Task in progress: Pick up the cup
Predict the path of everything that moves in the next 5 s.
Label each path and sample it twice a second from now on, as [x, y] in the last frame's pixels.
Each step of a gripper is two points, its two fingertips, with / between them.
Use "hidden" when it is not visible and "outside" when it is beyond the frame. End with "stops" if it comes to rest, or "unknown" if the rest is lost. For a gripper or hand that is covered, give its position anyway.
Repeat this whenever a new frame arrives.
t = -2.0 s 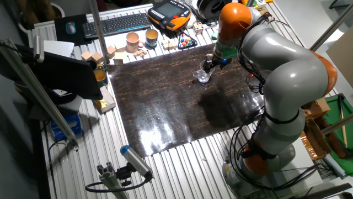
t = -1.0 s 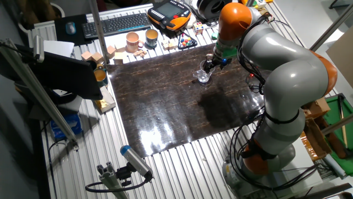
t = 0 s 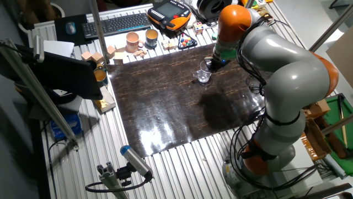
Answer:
black two-finger gripper: [205, 61]/[210, 72] [203, 61]/[210, 72] [200, 61]/[208, 72] [198, 62]/[208, 73] [196, 62]/[206, 73] [195, 63]/[204, 74] [195, 64]/[201, 76] [195, 64]/[199, 76] stops

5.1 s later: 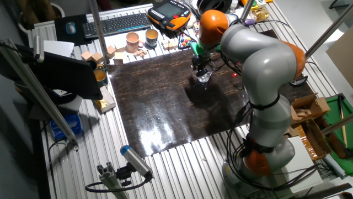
black two-finger gripper: [195, 65]/[197, 76] [193, 66]/[195, 76] [193, 67]/[194, 77] [194, 69]/[195, 77] [195, 72]/[195, 77] [196, 74]/[196, 76] [196, 74]/[196, 76] [196, 75]/[196, 77] [197, 74]/[197, 76] [199, 72]/[199, 74] [200, 71]/[201, 73]

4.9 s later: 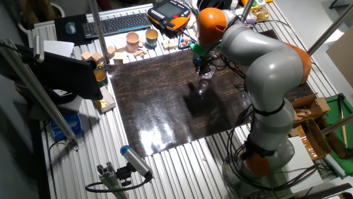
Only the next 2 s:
clear glass cup: [209, 69] [210, 68] [207, 66] [206, 63] [207, 60]

